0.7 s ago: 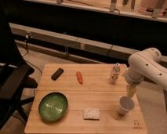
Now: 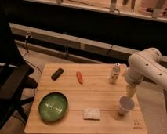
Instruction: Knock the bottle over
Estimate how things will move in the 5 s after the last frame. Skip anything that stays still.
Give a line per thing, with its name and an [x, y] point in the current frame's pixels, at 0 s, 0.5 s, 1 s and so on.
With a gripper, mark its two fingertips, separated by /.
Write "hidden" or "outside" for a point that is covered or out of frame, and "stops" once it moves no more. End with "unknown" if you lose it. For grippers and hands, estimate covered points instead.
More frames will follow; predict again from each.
robot's right gripper: [128, 97]/[124, 78] [128, 97]/[124, 78] [128, 97]/[124, 78] [128, 97]/[124, 78] [128, 93]/[124, 75] [128, 92]/[124, 74] [128, 89]/[124, 72] [127, 87]/[123, 69] [127, 85]/[123, 68] [126, 84]/[122, 67] [126, 82]/[122, 66]

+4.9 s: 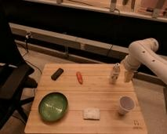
robot's right gripper: [126, 82]/[122, 66] [125, 81]/[122, 65] [125, 80]/[122, 64] [125, 80]/[121, 64] [124, 79]/[121, 63] [124, 79]/[120, 63] [123, 78]/[120, 63] [123, 78]/[120, 63] [122, 77]/[119, 64] [121, 77]/[118, 64] [119, 76]/[117, 66]

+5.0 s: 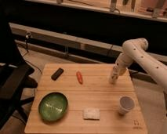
robot's right gripper: [119, 76]/[117, 66] [118, 73]/[118, 69] [118, 71]/[118, 70] [118, 71]/[118, 70] [119, 71]/[118, 70] [119, 71]/[118, 70] [119, 71]/[118, 70] [119, 73]/[118, 69] [120, 78]/[117, 65] [120, 80]/[116, 65] [119, 80]/[115, 65]

